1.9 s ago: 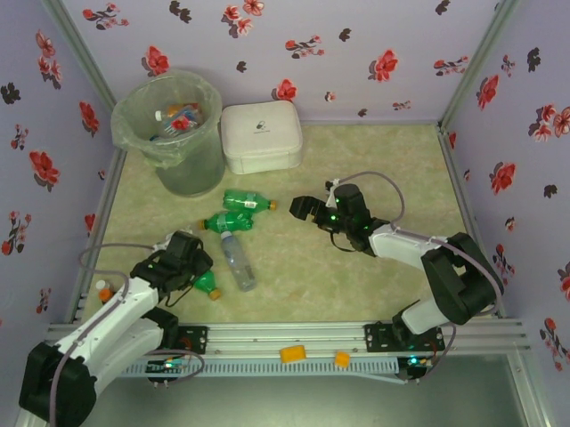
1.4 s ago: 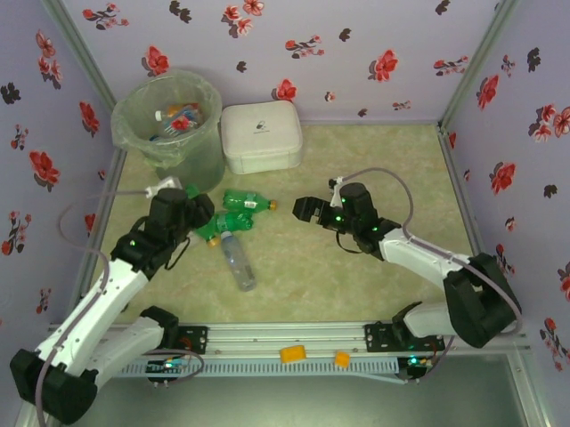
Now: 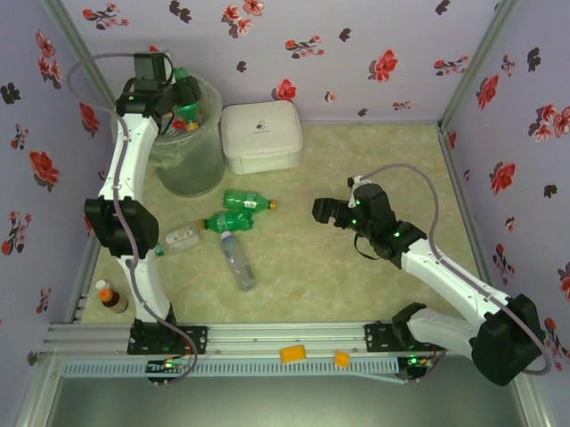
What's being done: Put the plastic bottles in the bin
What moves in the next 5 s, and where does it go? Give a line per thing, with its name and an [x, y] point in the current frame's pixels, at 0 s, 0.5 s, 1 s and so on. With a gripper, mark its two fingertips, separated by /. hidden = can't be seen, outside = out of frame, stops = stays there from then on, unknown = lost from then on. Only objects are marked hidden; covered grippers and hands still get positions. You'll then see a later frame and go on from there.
clear bottle with white cap: [238, 262] [238, 262] [238, 262] [238, 262] [238, 262] [240, 256] [256, 223] [270, 192] [271, 184] [258, 163] [191, 97]
robot's left gripper: [175, 93]/[192, 88] [167, 100]/[196, 89] [157, 120]/[186, 107] [177, 197]/[197, 178] [183, 208]/[197, 187] [183, 208]/[197, 186] [200, 198]/[216, 179] [244, 174]/[261, 166] [269, 173]/[280, 169] [263, 154]/[270, 152] [183, 81]/[193, 77]
robot's right gripper: [318, 204]/[346, 207] [320, 202]/[349, 205] [306, 208]/[333, 209] [255, 243]/[282, 233] [236, 274]/[260, 254] [248, 274]/[260, 261] [263, 251]/[274, 242] [269, 212]/[282, 207] [268, 207]/[280, 203] [263, 209]/[289, 200] [276, 207]/[304, 198]

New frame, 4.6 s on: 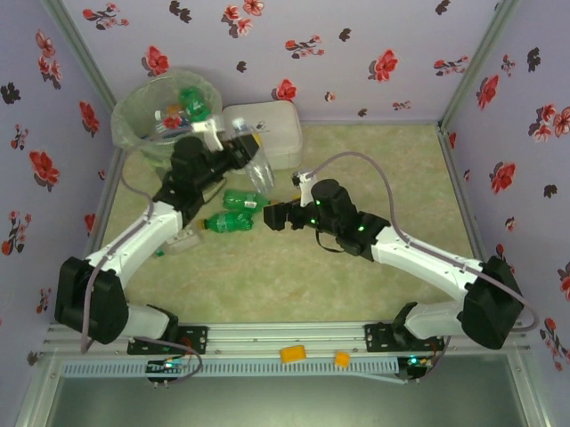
clear bottle with white cap: [255, 158] [183, 100] [153, 112] [150, 119] [149, 124] stops
clear bottle with white label and green neck: [176, 241] [176, 241] [176, 241] [176, 241] [176, 241] [176, 241] [179, 247] [187, 259] [196, 270] [204, 279] [203, 285]
robot's left gripper: [251, 139]/[258, 137] [164, 77]/[174, 73] [146, 105]/[155, 99] [137, 107]/[161, 89] [140, 155]/[162, 136] [159, 211]/[178, 191] [171, 225]/[192, 205] [191, 239]/[216, 224] [190, 255]/[218, 242] [199, 264]/[229, 257] [203, 268]/[235, 268]
robot's right gripper: [266, 208]/[293, 199] [278, 207]/[307, 199] [288, 212]/[317, 204] [291, 213]/[321, 206] [285, 216]/[315, 209] [272, 214]/[301, 208] stops

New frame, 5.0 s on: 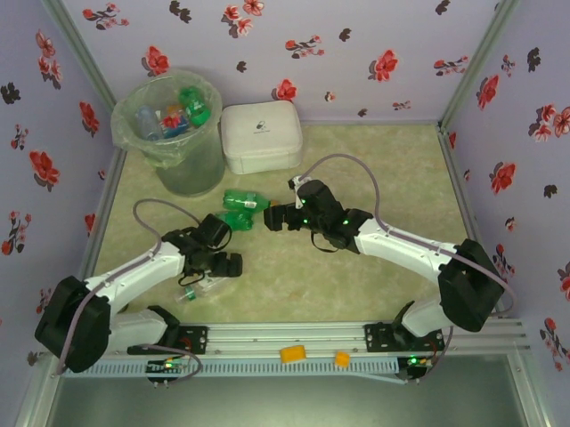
clear bottle with white label and green neck: [203, 285] [201, 286] [201, 286] [200, 286] [200, 286] [200, 286] [200, 286] [198, 275] [196, 263] [194, 251] [193, 250]
robot's left gripper: [203, 268]/[235, 268] [191, 260]/[223, 257] [209, 256]/[240, 265] [200, 264]/[232, 274] [203, 262]/[232, 268] [197, 251]/[229, 253] [201, 269]/[235, 265] [194, 302]/[220, 277] [195, 284]/[208, 254] [183, 254]/[201, 226] [181, 263]/[189, 231]
robot's right gripper: [269, 212]/[298, 207] [270, 212]/[298, 207] [270, 213]/[299, 207] [270, 213]/[299, 207] [274, 215]/[303, 210] [275, 216]/[304, 210] [277, 219]/[306, 213] [283, 223]/[311, 217] stops

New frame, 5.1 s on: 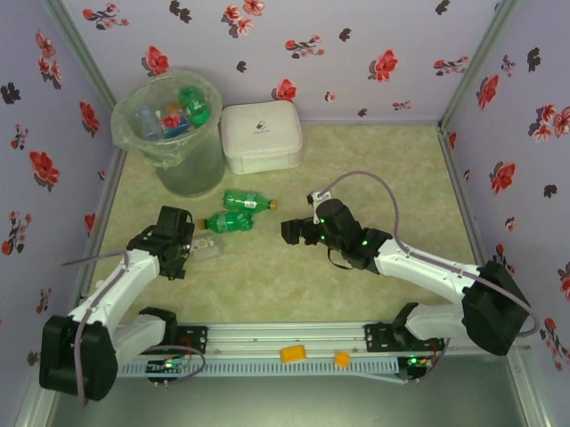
clear bottle with white label and green neck: [193, 250] [196, 257] [187, 214] [180, 181] [172, 149] [165, 118] [169, 117] stops
green bottle with yellow cap: [226, 222] [226, 222] [226, 222] [226, 222] [226, 222] [226, 222] [226, 222] [226, 222] [228, 222] [234, 229] [243, 237]
robot's left gripper: [179, 265]/[185, 233] [180, 269]/[183, 250] [171, 219]/[174, 207] [162, 120]/[170, 111] [144, 45]/[152, 36] [149, 91]/[155, 82] [135, 104]/[152, 76] [172, 136]/[200, 123] [216, 206]/[243, 200] [225, 213]/[251, 210] [232, 235]/[259, 237]
robot's right gripper: [287, 224]/[315, 217] [290, 222]/[319, 216] [287, 223]/[315, 216] [281, 225]/[308, 219] [280, 224]/[308, 217] [282, 224]/[310, 218] [282, 225]/[310, 219] [273, 221]/[301, 215] [273, 227]/[301, 223] [271, 233]/[298, 230] [276, 233]/[303, 232]

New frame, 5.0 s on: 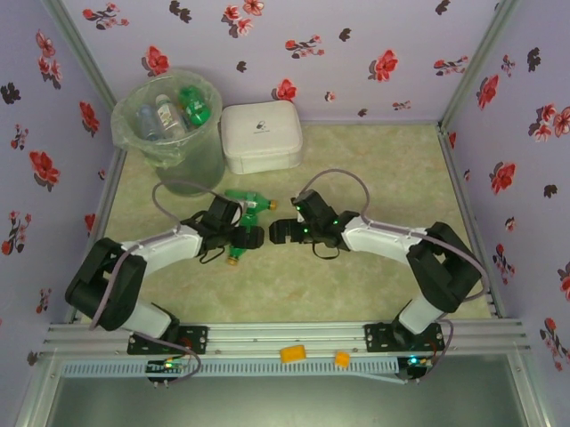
green bottle with yellow cap: [242, 238] [249, 236] [251, 200] [209, 122] [183, 97] [168, 95] [153, 92] [148, 91] [156, 92] stops
robot's left gripper: [232, 234]/[259, 236] [247, 235]/[260, 238] [243, 208]/[257, 211] [212, 117]/[230, 120] [136, 86]/[154, 85] [124, 106]/[142, 106] [126, 100]/[160, 99] [126, 88]/[163, 86] [144, 101]/[176, 97] [138, 96]/[174, 90] [174, 169]/[203, 157]
robot's right gripper: [275, 233]/[302, 231] [284, 227]/[312, 226] [287, 223]/[316, 222] [278, 214]/[305, 212] [282, 219]/[308, 216] [287, 222]/[313, 219] [287, 222]/[313, 220] [285, 221]/[311, 219] [282, 220]/[309, 217] [262, 218]/[288, 211] [255, 219]/[278, 206]

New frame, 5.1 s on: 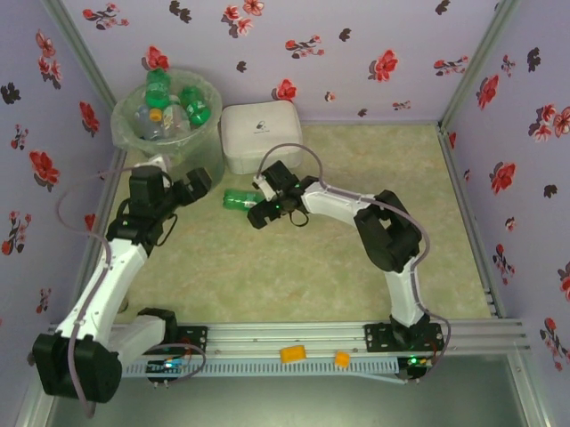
green bottle with yellow cap: [248, 201] [248, 201] [248, 204] [257, 188] [264, 179] [266, 178] [229, 119] [190, 80] [193, 94] [192, 98] [190, 102]
robot's left gripper: [176, 187]/[203, 174] [179, 206]/[202, 190] [183, 207]/[204, 190] [213, 197]/[231, 182] [247, 185]/[264, 175] [259, 171]/[267, 168] [224, 110]/[233, 106] [177, 66]/[191, 64] [183, 81]/[196, 79] [174, 94]/[203, 88] [150, 99]/[186, 90]
robot's right gripper: [256, 219]/[279, 204] [247, 215]/[267, 199] [251, 217]/[261, 210] [261, 205]/[273, 200] [259, 197]/[270, 192] [263, 198]/[274, 193] [271, 193]/[295, 182] [295, 201]/[324, 193] [301, 203]/[331, 195] [306, 203]/[337, 195] [356, 184]/[388, 188]

